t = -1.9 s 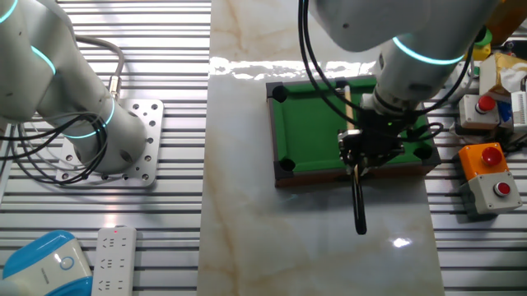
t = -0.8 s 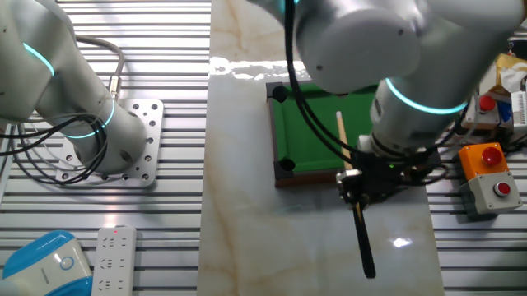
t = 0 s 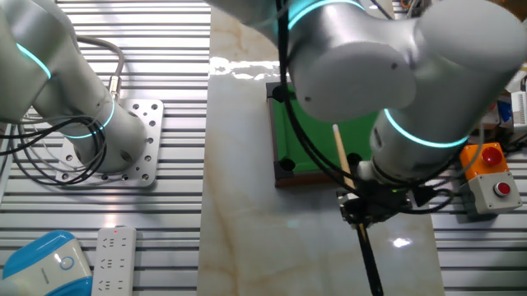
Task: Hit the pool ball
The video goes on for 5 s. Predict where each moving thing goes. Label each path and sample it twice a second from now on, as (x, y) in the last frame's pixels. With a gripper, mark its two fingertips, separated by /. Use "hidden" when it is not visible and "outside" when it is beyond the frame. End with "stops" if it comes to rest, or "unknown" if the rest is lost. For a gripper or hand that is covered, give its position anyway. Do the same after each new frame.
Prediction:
wooden pool cue with black handle: (357, 211) (359, 212) (363, 213) (375, 212) (385, 208) (391, 204) (391, 203) (389, 202) (388, 201) stops
gripper: (356, 225)/(364, 224) (360, 225)/(368, 224) (365, 225)/(373, 223) (380, 225)/(386, 221) (399, 222)/(404, 217) (407, 218)/(410, 212) (409, 215)/(411, 208) (410, 213)/(411, 206) (410, 209)/(411, 202) (411, 204)/(411, 196) (411, 203)/(411, 196)

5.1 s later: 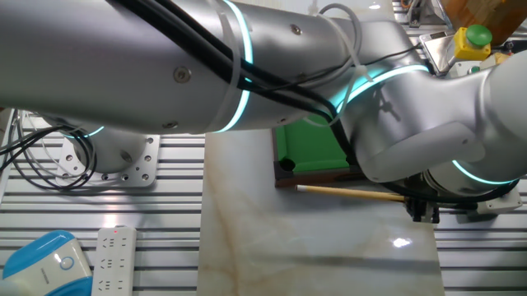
wooden pool cue with black handle: (387, 197) (380, 200) (373, 208) stops
gripper: (411, 203)/(411, 196) (410, 203)/(410, 196) (410, 203)/(410, 196) (410, 203)/(410, 196) (410, 203)/(410, 196) (410, 203)/(410, 196) (410, 200)/(411, 191) (410, 199)/(413, 190) (408, 194)/(415, 187) (407, 190)/(417, 187) (407, 186)/(417, 188)

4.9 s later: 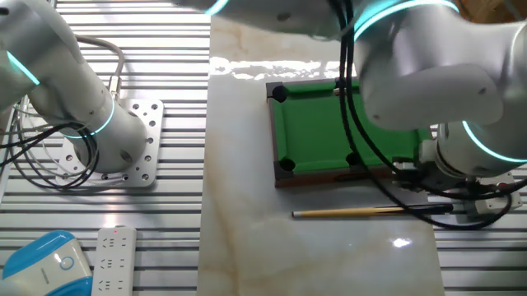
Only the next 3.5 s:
gripper: (407, 187)/(417, 188) (407, 183)/(417, 189) (403, 171)/(409, 179) (384, 145)/(388, 154) (367, 131)/(367, 131) stops

